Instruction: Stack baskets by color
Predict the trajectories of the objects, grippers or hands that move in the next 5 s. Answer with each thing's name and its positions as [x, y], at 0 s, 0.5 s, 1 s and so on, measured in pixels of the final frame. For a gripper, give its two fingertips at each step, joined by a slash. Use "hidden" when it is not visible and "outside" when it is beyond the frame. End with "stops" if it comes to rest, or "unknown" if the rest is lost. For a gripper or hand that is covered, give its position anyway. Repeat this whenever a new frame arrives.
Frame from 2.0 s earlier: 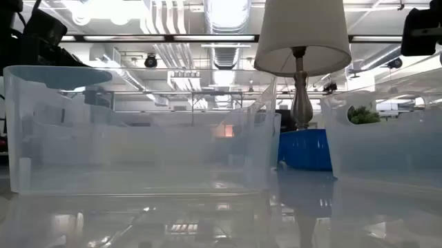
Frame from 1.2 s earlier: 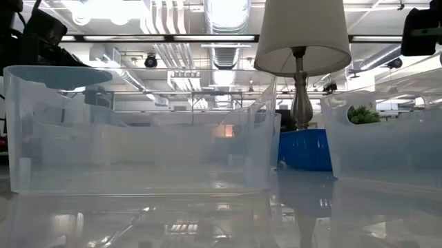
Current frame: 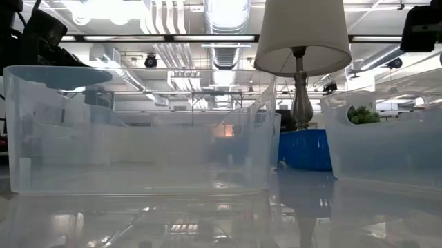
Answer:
robot's left gripper: [109, 82]/[109, 82] [109, 80]/[109, 80] [104, 12]/[104, 12] [102, 0]/[102, 0] outside [158, 29]/[158, 29] [158, 65]/[158, 65] [121, 55]/[121, 55] [88, 44]/[88, 44] [126, 64]/[126, 64] [154, 92]/[149, 93]
robot's right gripper: outside outside outside outside outside outside outside outside outside outside [309, 12]/[308, 13]

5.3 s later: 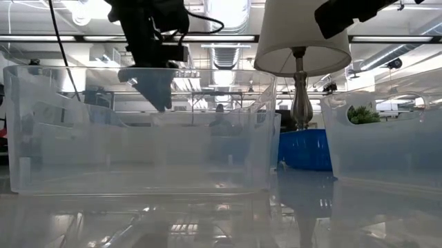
white plastic basket: [151, 144] [151, 144] [151, 144] [155, 140] [171, 116] [160, 75] [148, 36] [68, 21] hidden hidden hidden
robot's left gripper: [163, 104]/[158, 107] [169, 121]/[165, 124] [165, 127]/[164, 129] [165, 126]/[165, 126] [176, 88]/[176, 88] [179, 45]/[179, 45] [181, 6]/[181, 6] outside outside outside outside
robot's right gripper: [318, 16]/[317, 17] [323, 17]/[322, 18] [324, 18]/[322, 19] [326, 21]/[324, 22] [326, 23]/[324, 23] [325, 23]/[324, 23] [325, 22]/[323, 23] [325, 22]/[323, 22] [325, 25]/[324, 26] [326, 27]/[324, 27] [325, 31]/[323, 32]

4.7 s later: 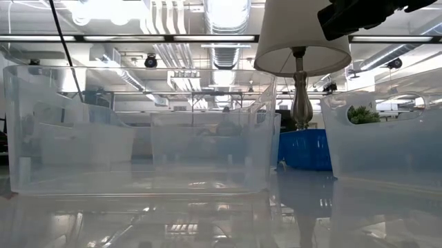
robot's right gripper: [326, 27]/[324, 28] [323, 31]/[321, 32] [322, 32]/[321, 33] [321, 30]/[319, 31] [320, 29]/[319, 30] [319, 28]/[318, 29] stops

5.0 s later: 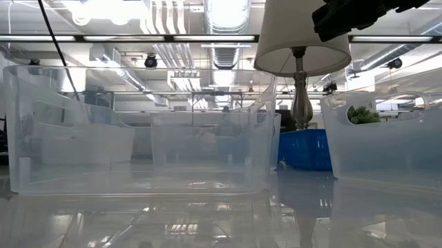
robot's left gripper: outside outside outside outside outside outside [54, 5]/outside outside outside [51, 6]/[50, 5] [122, 6]/[122, 6]
robot's right gripper: [317, 27]/[315, 28] [316, 30]/[315, 31] [317, 31]/[316, 32] [318, 32]/[316, 33] [318, 32]/[316, 33] [318, 33]/[316, 34] [317, 32]/[315, 32] [317, 32]/[316, 33] [317, 32]/[316, 33] [318, 34]/[316, 34] [308, 31]/[307, 32]

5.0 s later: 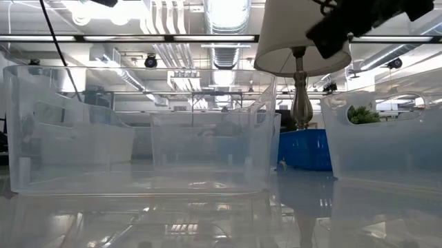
clear plastic basket: [139, 130] [139, 130] [139, 130] [139, 130] [139, 130] [139, 130] [144, 131] [139, 108] [124, 69] [198, 37] [211, 74]
robot's left gripper: [122, 6]/[122, 6] [136, 13]/[136, 14] [120, 6]/[120, 6] [122, 14]/[122, 14] [121, 3]/[121, 3] outside outside outside outside outside outside
robot's right gripper: [308, 31]/[307, 32] outside outside outside outside outside/[136, 22] [74, 67]/[96, 84] [118, 125]/[120, 125] [98, 18]/[98, 18] [184, 6]/[184, 6] [196, 62]/[196, 62]

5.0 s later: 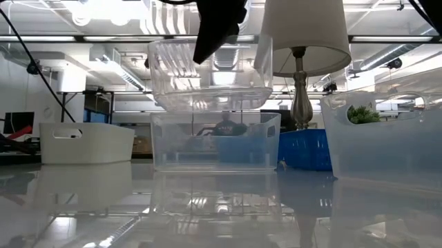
clear plastic basket: [211, 74] [214, 99] [216, 123] stops
robot's left gripper: outside outside outside outside outside [150, 59]/[150, 59] [164, 76]/[164, 76] [160, 35]/[160, 35] [160, 37]/[160, 37] [160, 20]/[160, 20] [159, 16]/[159, 16]
robot's right gripper: [196, 62]/[196, 62] [199, 81]/[199, 81] [195, 83]/[197, 85] [208, 70]/[209, 71] [248, 83]/[248, 83] [255, 77]/[255, 77] [263, 101]/[263, 101] [264, 66]/[264, 66] [316, 57]/[316, 57] [359, 107]/[351, 108] [344, 132]/[336, 132]

